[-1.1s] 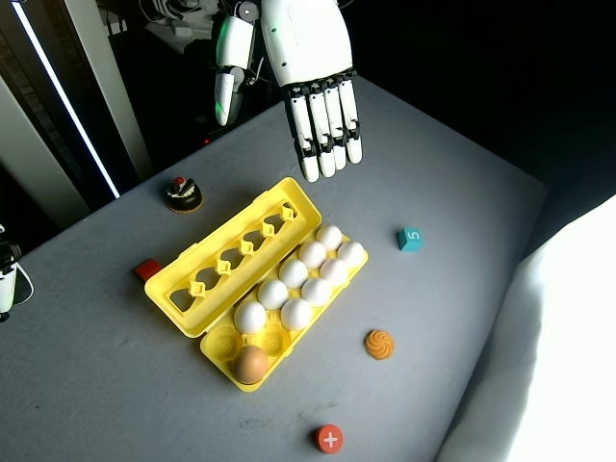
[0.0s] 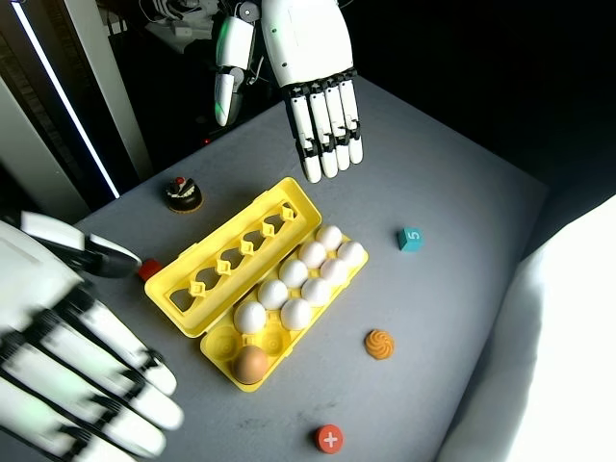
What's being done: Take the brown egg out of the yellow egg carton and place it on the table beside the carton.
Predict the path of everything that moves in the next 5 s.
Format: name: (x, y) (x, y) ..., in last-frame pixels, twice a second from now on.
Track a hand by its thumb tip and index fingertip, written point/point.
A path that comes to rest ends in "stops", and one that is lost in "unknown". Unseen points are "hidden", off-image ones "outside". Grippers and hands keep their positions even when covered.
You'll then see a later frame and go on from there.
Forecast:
brown egg: (250, 365) hidden hidden hidden hidden hidden hidden hidden hidden hidden (219, 419)
left robot hand: (139, 263)/(172, 388) (182, 300)/(248, 402) (225, 337)/(325, 416) (236, 355)/(332, 414) (240, 362)/(316, 394) (219, 392)/(282, 422) (192, 409)/(251, 440) (201, 407)/(259, 437) (203, 402)/(279, 440) (185, 368)/(271, 455) (125, 302)/(164, 406)

